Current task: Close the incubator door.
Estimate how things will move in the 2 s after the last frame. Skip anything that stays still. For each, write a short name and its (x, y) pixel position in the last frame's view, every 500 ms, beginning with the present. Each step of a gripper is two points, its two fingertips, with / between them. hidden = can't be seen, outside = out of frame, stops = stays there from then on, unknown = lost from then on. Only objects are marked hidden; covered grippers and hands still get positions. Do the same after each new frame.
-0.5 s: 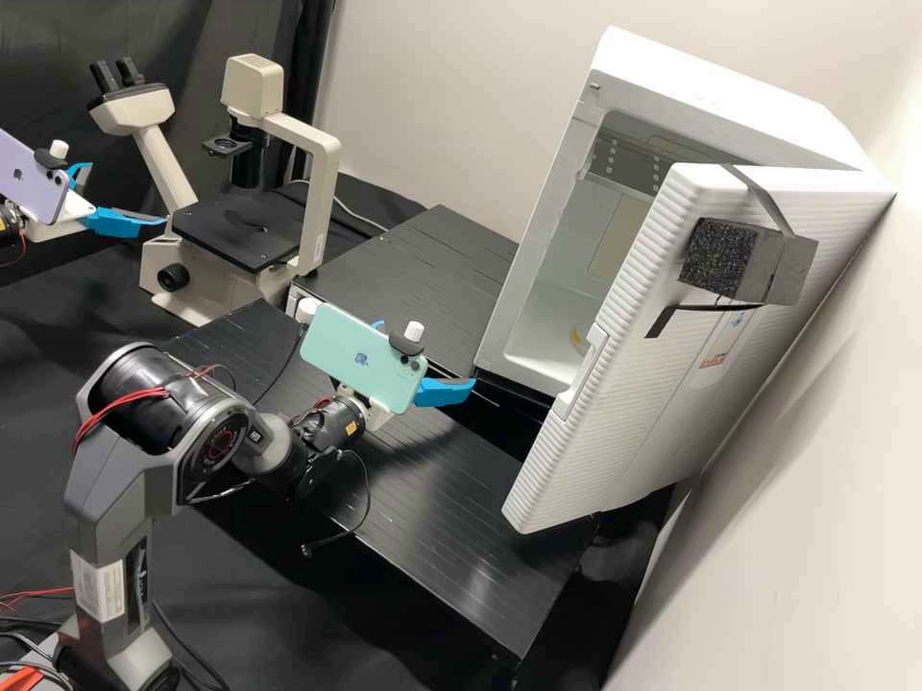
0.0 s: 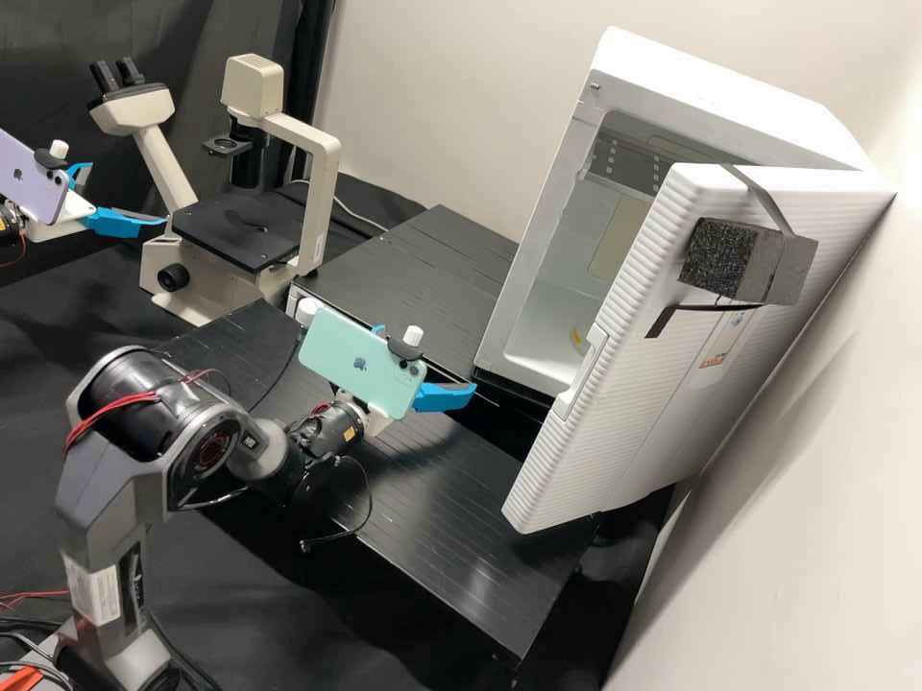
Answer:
right gripper: (477, 386)/(383, 325) (513, 399)/(408, 312) (562, 478)/(468, 357) (588, 492)/(504, 377) (583, 478)/(498, 363)

